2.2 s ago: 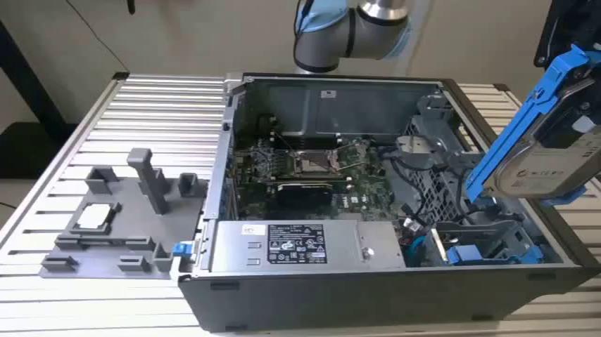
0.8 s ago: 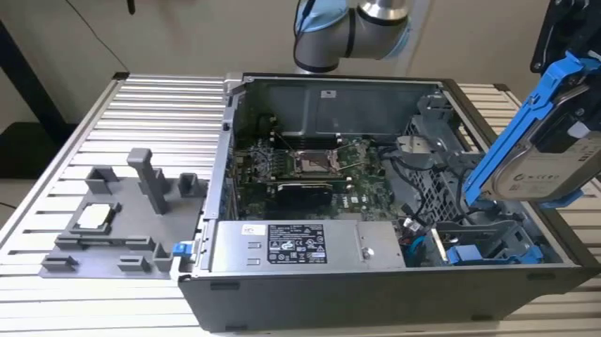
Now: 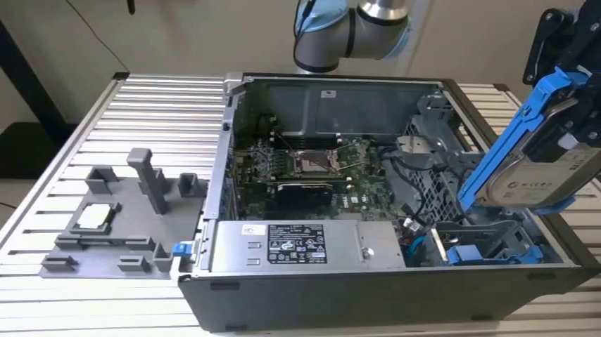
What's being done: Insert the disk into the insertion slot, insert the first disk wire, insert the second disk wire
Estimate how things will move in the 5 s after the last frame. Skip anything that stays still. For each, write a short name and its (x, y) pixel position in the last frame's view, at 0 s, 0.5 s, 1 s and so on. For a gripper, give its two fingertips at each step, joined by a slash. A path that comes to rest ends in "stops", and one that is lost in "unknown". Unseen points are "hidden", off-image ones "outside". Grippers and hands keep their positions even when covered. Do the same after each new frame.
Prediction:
hard disk in blue caddy: (562, 146) (559, 151) (554, 156) (549, 162) (545, 167) (541, 171) (537, 176) (533, 181) (529, 185) (527, 187) (524, 190)
gripper: (525, 140)/(540, 157) (521, 145)/(536, 162) (518, 150)/(533, 167) (514, 155)/(529, 172) (510, 160)/(524, 177) (507, 165)/(521, 182) (505, 169)/(518, 186) (503, 173)/(516, 190) (501, 177)/(514, 194) (499, 180)/(511, 197) (497, 183)/(509, 200)

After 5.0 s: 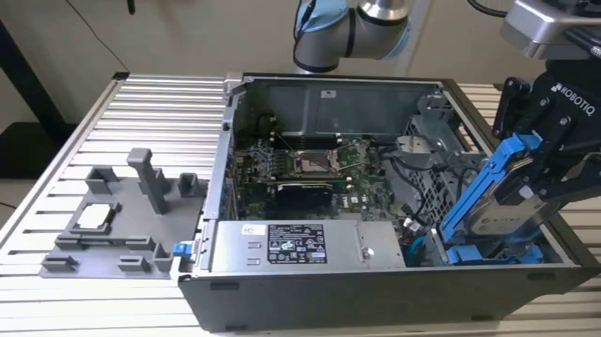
hard disk in blue caddy: (524, 190) (523, 191) (521, 193) (519, 195) (516, 198) (513, 201) (510, 204) (508, 206) (506, 209) stops
gripper: (497, 183)/(509, 200) (495, 184)/(507, 201) (495, 186)/(507, 203) (494, 187)/(506, 204) (491, 189)/(502, 206) (488, 190)/(499, 207) (484, 193)/(495, 210) (480, 198)/(491, 214) (477, 202)/(487, 218) stops

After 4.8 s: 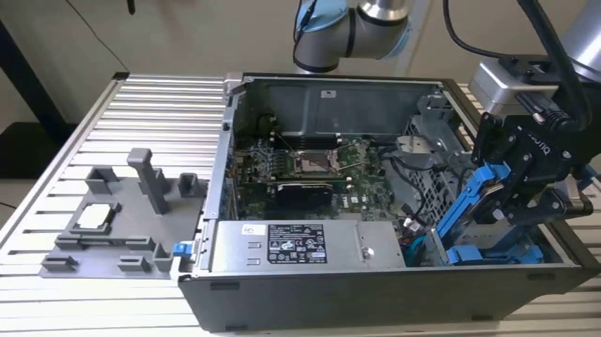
hard disk in blue caddy: (504, 211) (503, 213) (489, 231) (467, 261) stops
gripper: (477, 202)/(487, 218) (477, 202)/(487, 218) (476, 199)/(489, 221) (475, 197)/(491, 223) (475, 197)/(491, 223) (476, 196)/(492, 222) (479, 190)/(494, 216) (483, 186)/(498, 212) (486, 181)/(502, 207) (490, 173)/(506, 199) (494, 172)/(510, 199)

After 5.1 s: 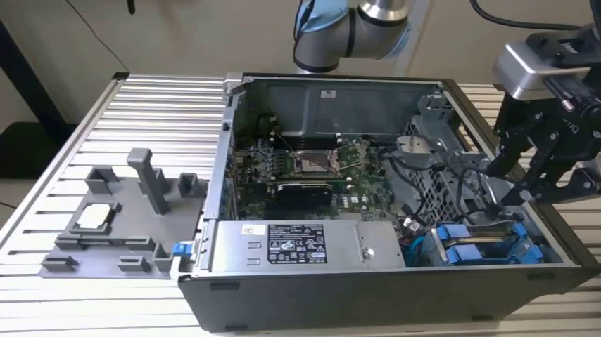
gripper: (495, 172)/(512, 198) (503, 172)/(520, 198) (507, 172)/(525, 198) (510, 172)/(529, 198) (513, 172)/(534, 197) stops

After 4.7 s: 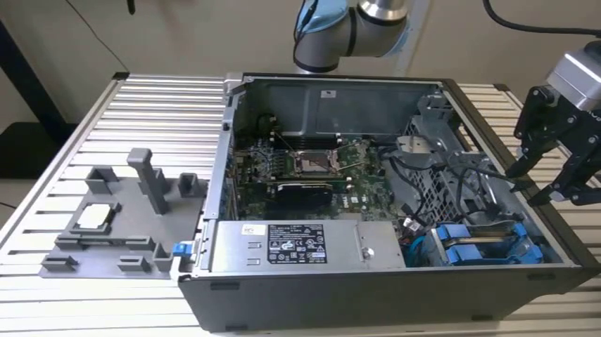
gripper: (516, 173)/(537, 198) (515, 173)/(537, 198) (519, 178)/(531, 193) (519, 178)/(530, 193) (521, 182)/(527, 189) (521, 182)/(526, 189) (520, 184)/(526, 191) (518, 188)/(523, 195) (516, 192)/(521, 199) (512, 197)/(516, 203) (510, 201)/(515, 208)

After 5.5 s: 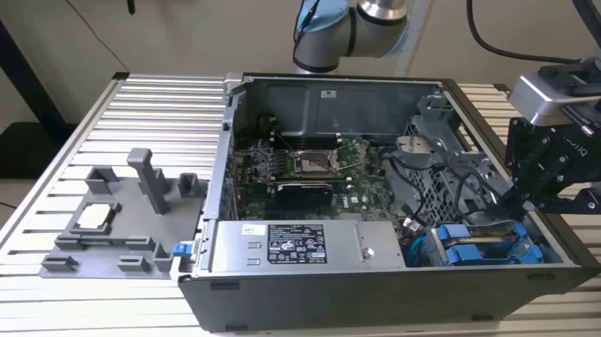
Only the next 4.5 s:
gripper: (511, 203)/(515, 210) (510, 204)/(515, 210) (508, 206)/(513, 213) (508, 210)/(512, 216) (506, 211)/(511, 218) (504, 213)/(509, 219) stops

